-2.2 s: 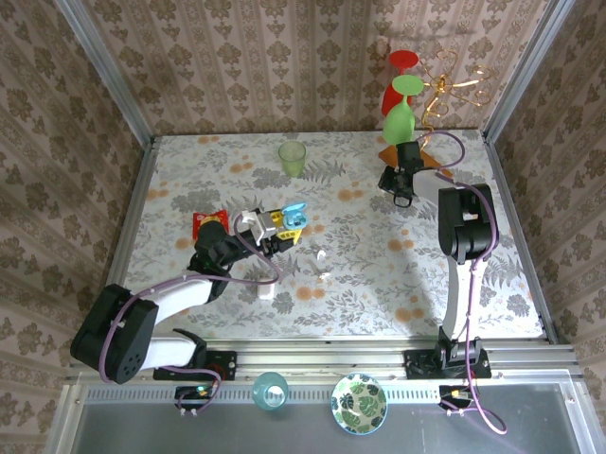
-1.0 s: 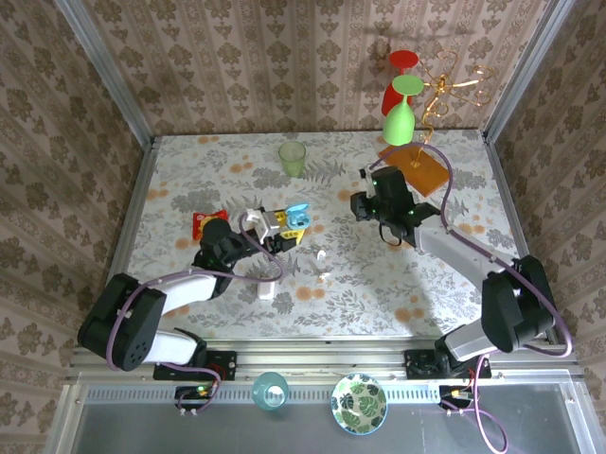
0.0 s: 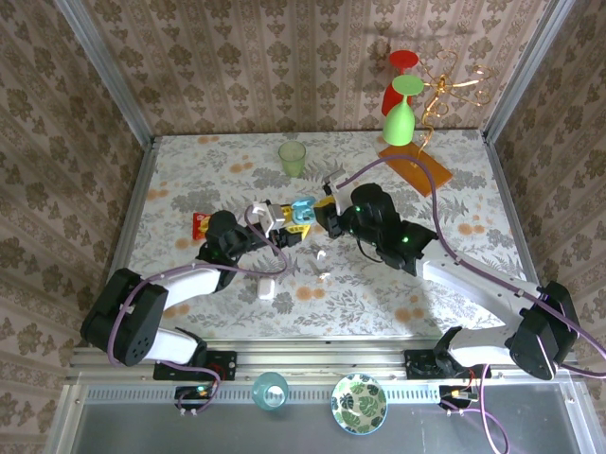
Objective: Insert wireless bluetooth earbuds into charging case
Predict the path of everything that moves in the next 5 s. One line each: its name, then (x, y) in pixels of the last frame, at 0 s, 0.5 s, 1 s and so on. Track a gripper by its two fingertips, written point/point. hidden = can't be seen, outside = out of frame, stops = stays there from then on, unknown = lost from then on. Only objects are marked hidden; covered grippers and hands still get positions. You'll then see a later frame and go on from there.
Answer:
robot's right gripper: (315, 205)/(320, 202) (313, 207)/(317, 204) (312, 208)/(316, 206) (309, 209)/(313, 206) (305, 209)/(311, 204) (308, 207)/(313, 203) (308, 208)/(314, 203) (304, 209)/(315, 200) (317, 191)/(332, 182) (318, 175)/(334, 171) (311, 203)/(330, 196)

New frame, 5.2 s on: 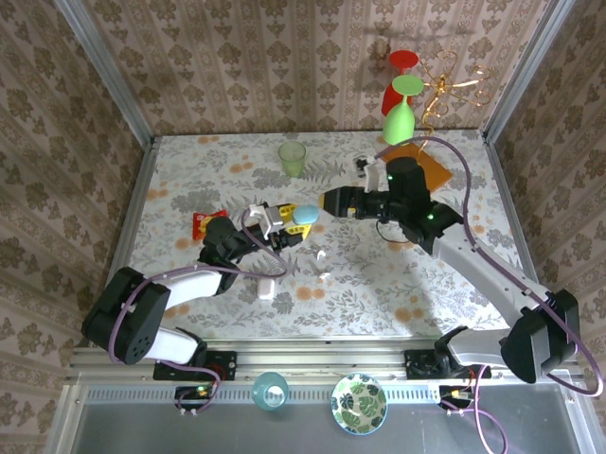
blue earbud charging case: (305, 215) (301, 208) (300, 206) (334, 199) (343, 195) stops
white earbud charging case: (266, 288) (266, 288) (266, 288) (266, 288) (266, 288) (266, 288) (266, 288) (266, 288) (266, 288) (276, 271) (289, 250)
robot's left gripper: (305, 211)/(310, 222) (302, 205)/(308, 216) (300, 201)/(308, 214) (290, 206)/(310, 236) (292, 221)/(310, 251) (263, 217)/(293, 237) (234, 250)/(268, 251) (244, 279)/(276, 279) (255, 284)/(277, 284) (261, 284)/(275, 283) (269, 234)/(281, 230)
robot's right gripper: (320, 199)/(336, 197) (300, 207)/(303, 215) (300, 204)/(301, 208) (337, 190)/(340, 195) (339, 189)/(344, 193) (341, 188)/(355, 198) (348, 194)/(370, 201) (348, 209)/(371, 215) (348, 209)/(371, 215) (348, 209)/(370, 215) (334, 215)/(357, 209)

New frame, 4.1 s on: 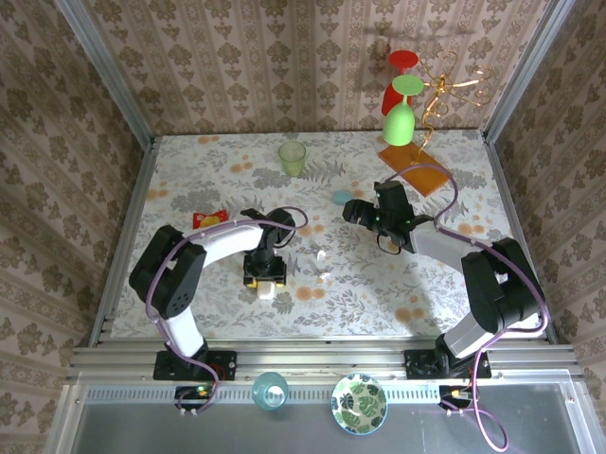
white earbud charging case: (266, 288) (279, 267) (292, 246) (305, 224) (307, 224) (313, 221) (321, 216) (320, 221) (317, 230) (314, 235) (314, 235)
robot's left gripper: (257, 284)/(277, 284) (261, 282)/(274, 281) (273, 227)/(284, 221) (298, 220)/(306, 212) (305, 216)/(312, 208) (297, 221)/(315, 204) (281, 195)/(310, 202) (309, 218)/(320, 241) (320, 235)/(321, 248) stops
robot's right gripper: (348, 209)/(371, 215) (347, 209)/(370, 215) (327, 221)/(349, 211) (307, 234)/(324, 223) (308, 226)/(314, 222) (311, 224)/(313, 223) (327, 222)/(329, 220) (326, 232)/(327, 229) (324, 244)/(324, 240) stops

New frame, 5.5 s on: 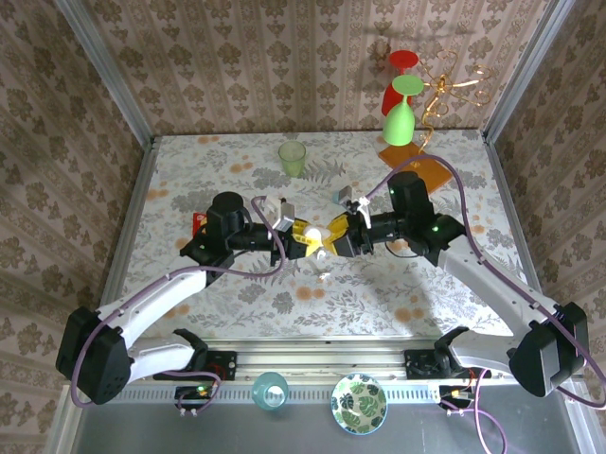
white earbud charging case: (314, 235) (314, 234) (308, 228) (291, 215) (289, 215) (289, 216) (277, 213) stops
robot's left gripper: (319, 236)/(320, 242) (319, 239)/(319, 246) (306, 234)/(308, 240) (291, 218)/(294, 224) (290, 218)/(293, 224) (290, 219)/(293, 225) (279, 215)/(283, 221) stops
robot's right gripper: (324, 241)/(325, 232) (328, 225)/(333, 211) (337, 220)/(348, 200) (339, 221)/(357, 224) (320, 251)/(333, 252) (315, 255)/(326, 256) (312, 267)/(323, 262) (314, 278)/(324, 272) (317, 277)/(327, 270) (314, 277)/(323, 273) (315, 275)/(321, 273)

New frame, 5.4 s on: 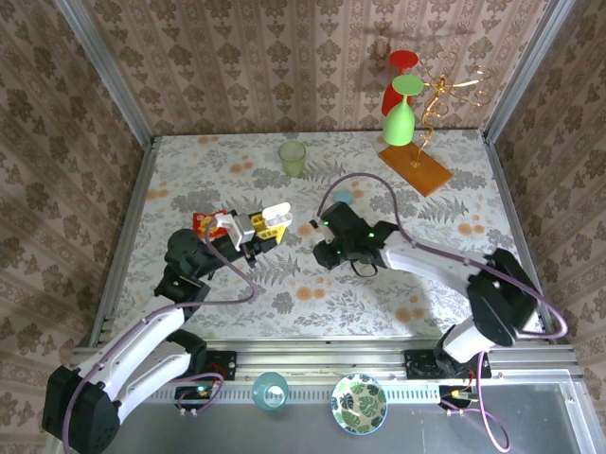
white earbud: hidden hidden (292, 210) (280, 210) (279, 210) (280, 211) (279, 210) (279, 209) (279, 211) (279, 213) hidden
robot's left gripper: (279, 218)/(283, 224) (286, 214)/(290, 220) (292, 216)/(296, 222) (293, 216)/(296, 222) (292, 215)/(296, 220) (290, 212)/(294, 218) (288, 211)/(292, 216) (288, 210)/(292, 216) (285, 210)/(289, 215) (288, 218)/(292, 224) (289, 221)/(293, 227)
robot's right gripper: (318, 253)/(322, 250) (314, 217)/(317, 213) (288, 211)/(291, 205) (279, 214)/(282, 209) (277, 213)/(281, 207) (278, 214)/(283, 207) (278, 215)/(284, 205) (279, 216)/(290, 199) (284, 207)/(296, 192) (276, 222)/(285, 210) (276, 222)/(282, 213)

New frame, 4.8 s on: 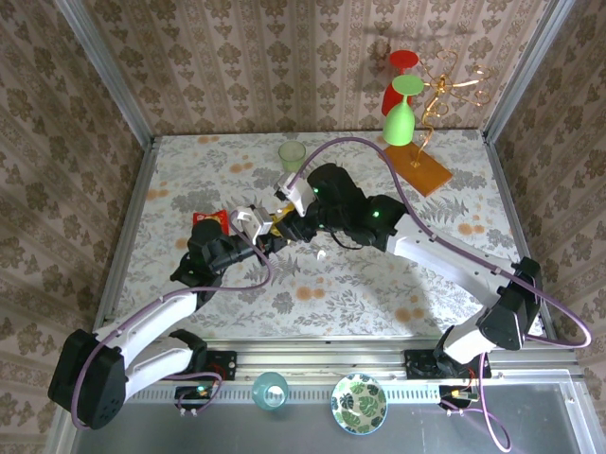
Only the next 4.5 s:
white earbud charging case: (288, 216) (288, 216) (288, 216) (287, 214) (283, 208) (279, 203) (276, 199) stops
white earbud: hidden hidden (280, 221) (280, 219) (277, 212) (273, 206) stops
robot's left gripper: (289, 221)/(293, 226) (289, 222)/(293, 227) (289, 221)/(293, 226) (290, 219)/(294, 224) (288, 212)/(292, 216) (285, 203)/(289, 208) stops
robot's right gripper: (276, 222)/(283, 212) (277, 220)/(280, 216) (281, 213)/(284, 210) (280, 211)/(282, 209) (277, 204)/(279, 202) (274, 201)/(276, 199) (272, 203)/(278, 196) (280, 204)/(292, 191) (280, 210)/(293, 197) (282, 205)/(296, 193)

